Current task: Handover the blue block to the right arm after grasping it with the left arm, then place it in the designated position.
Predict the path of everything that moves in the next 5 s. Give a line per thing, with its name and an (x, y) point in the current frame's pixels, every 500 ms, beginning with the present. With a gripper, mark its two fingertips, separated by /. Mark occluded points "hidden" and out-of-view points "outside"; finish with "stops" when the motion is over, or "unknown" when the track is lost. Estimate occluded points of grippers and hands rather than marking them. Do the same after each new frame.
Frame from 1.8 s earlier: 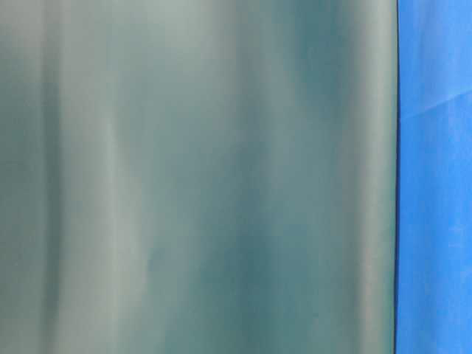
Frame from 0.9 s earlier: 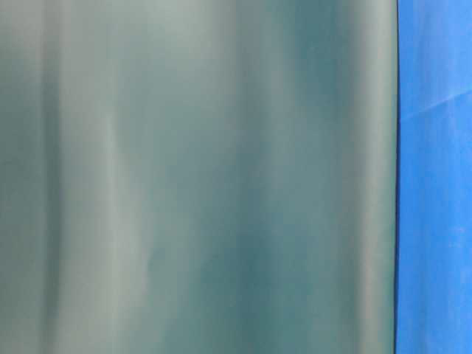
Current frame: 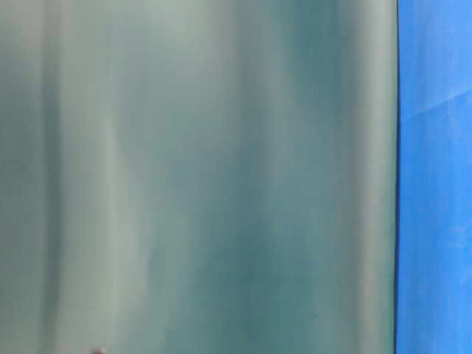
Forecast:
left gripper: (66, 353)/(99, 350) (79, 241)/(114, 229) (135, 240)/(160, 226) (192, 241)/(206, 225) (248, 242)/(252, 223) (251, 245)/(254, 226) (251, 246)/(254, 226) (330, 253)/(318, 233) (425, 249)/(417, 231) (471, 250)/(471, 234) (471, 257)/(471, 242)

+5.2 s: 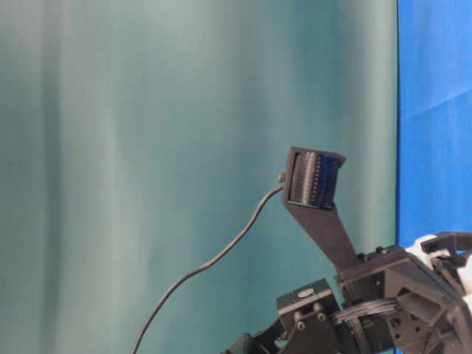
blue block: hidden hidden (441, 241) (328, 233) (223, 230) (220, 231) (216, 230) (166, 216) (106, 221) (60, 239) (54, 242)
left gripper: (471, 258)/(471, 243) (471, 256)/(471, 243) (455, 254)/(450, 241) (361, 245)/(347, 232) (252, 240)/(243, 227) (250, 240)/(241, 227) (245, 237)/(237, 226) (190, 217)/(198, 215) (122, 215)/(146, 213) (69, 230)/(102, 221) (62, 232)/(96, 224)

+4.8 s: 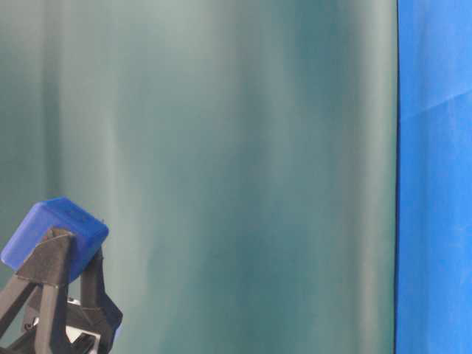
right gripper: outside outside outside outside outside outside (153, 2)/(75, 25) (137, 89)/(53, 109) (115, 198)/(22, 215) (103, 256)/(4, 269) (99, 262)/(5, 275)

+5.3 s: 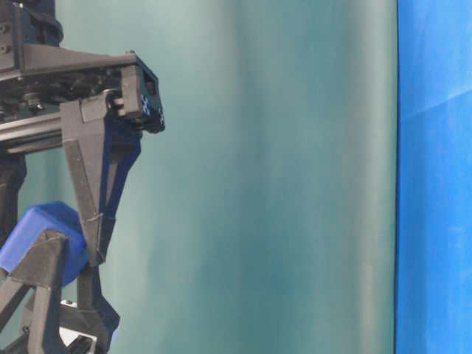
blue block: (47, 246) (46, 246) (49, 238) (48, 175) (43, 90) (51, 91) (67, 87) (88, 75) (90, 72) (101, 68) (123, 59)
right gripper: (97, 263)/(7, 277) (95, 264)/(7, 279) (99, 254)/(10, 269) (97, 188)/(12, 206) (88, 102)/(12, 122) (80, 101)/(26, 123) (64, 97)/(66, 107) (77, 89)/(93, 91) (82, 86)/(95, 87) (96, 82)/(106, 83) (122, 72)/(130, 75)

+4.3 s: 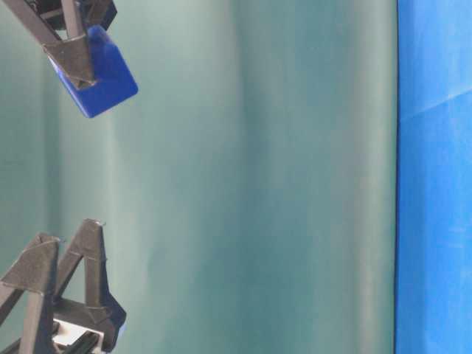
blue block: (93, 71) (115, 62) (138, 53) (162, 41) (200, 28) (285, 84) (398, 166) hidden hidden hidden hidden
right gripper: (86, 86)/(97, 86) (113, 76)/(121, 78) (139, 66)/(145, 69) (167, 52)/(170, 58) (211, 35)/(207, 46) (308, 98)/(291, 105) (440, 194)/(416, 197) (466, 244)/(462, 244) (471, 259)/(471, 259) (471, 264)/(471, 264) (471, 268)/(471, 263)

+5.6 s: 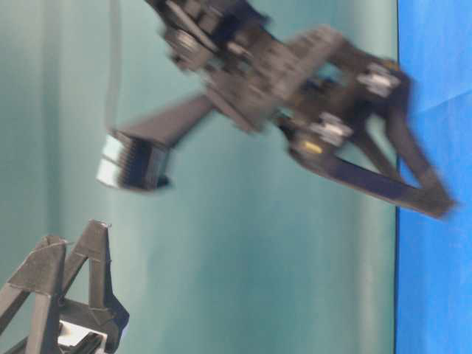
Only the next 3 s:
right gripper: (447, 210)/(431, 203) (276, 124)/(267, 118) (193, 81)/(191, 79) (174, 69)/(180, 73) (155, 57)/(168, 67) (122, 50)/(144, 65) (102, 50)/(127, 68)

